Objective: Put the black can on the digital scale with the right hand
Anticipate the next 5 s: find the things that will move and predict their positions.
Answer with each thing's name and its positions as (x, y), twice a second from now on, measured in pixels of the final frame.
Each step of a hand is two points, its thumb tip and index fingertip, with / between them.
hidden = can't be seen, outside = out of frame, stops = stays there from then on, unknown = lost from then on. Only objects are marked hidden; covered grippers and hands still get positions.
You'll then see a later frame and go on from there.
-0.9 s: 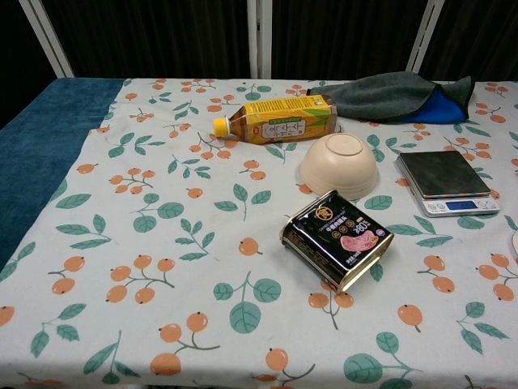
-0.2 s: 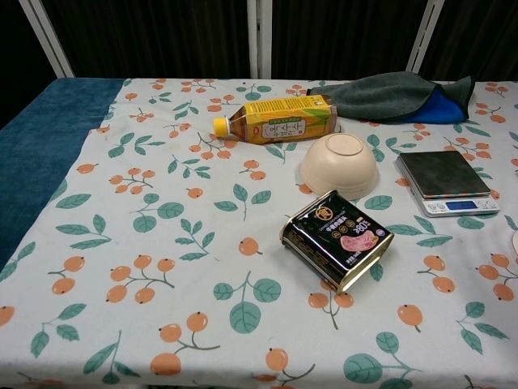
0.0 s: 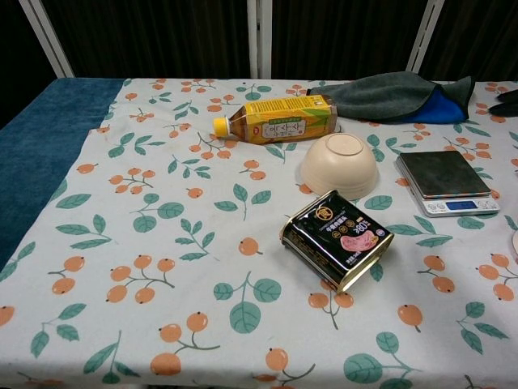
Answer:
black luncheon meat can: (337, 241) (337, 241) (337, 241) (327, 232) (372, 159) (463, 118) (459, 144) (455, 154) (444, 148) stops
right silver and black robot hand: (516, 199)/(489, 110) (430, 254)/(333, 174) (367, 271)/(273, 202) (349, 265)/(274, 207) (388, 197)/(323, 129) (465, 153)/(418, 83) (456, 171)/(416, 117) (454, 180)/(413, 127) (454, 177)/(403, 120) (480, 163)/(428, 91) outside

